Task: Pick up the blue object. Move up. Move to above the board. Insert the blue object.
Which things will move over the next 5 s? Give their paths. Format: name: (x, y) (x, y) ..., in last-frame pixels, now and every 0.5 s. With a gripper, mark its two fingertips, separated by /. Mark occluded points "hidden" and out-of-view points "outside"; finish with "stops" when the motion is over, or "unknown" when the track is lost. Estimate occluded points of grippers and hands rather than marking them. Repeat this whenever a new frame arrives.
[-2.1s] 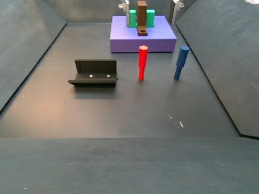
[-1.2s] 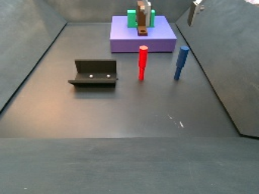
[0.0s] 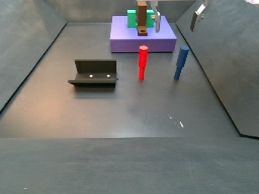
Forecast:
blue peg: (181, 62) (181, 62) (181, 62) (181, 62) (181, 62) (181, 62) (183, 63) (181, 64) (181, 57) (188, 32) (195, 8)
gripper: (157, 30)/(190, 30) (164, 36)/(196, 34) (168, 42)/(200, 41) (167, 49)/(199, 47) (166, 56)/(196, 55) (168, 57)/(198, 56) (176, 56)/(190, 56) (174, 57)/(188, 57) (173, 55)/(186, 55) (176, 36)/(190, 36) outside

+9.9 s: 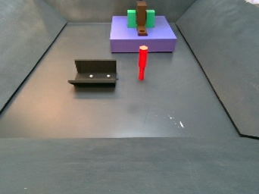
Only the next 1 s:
gripper: outside (134, 0)/outside (134, 5)/(143, 4)

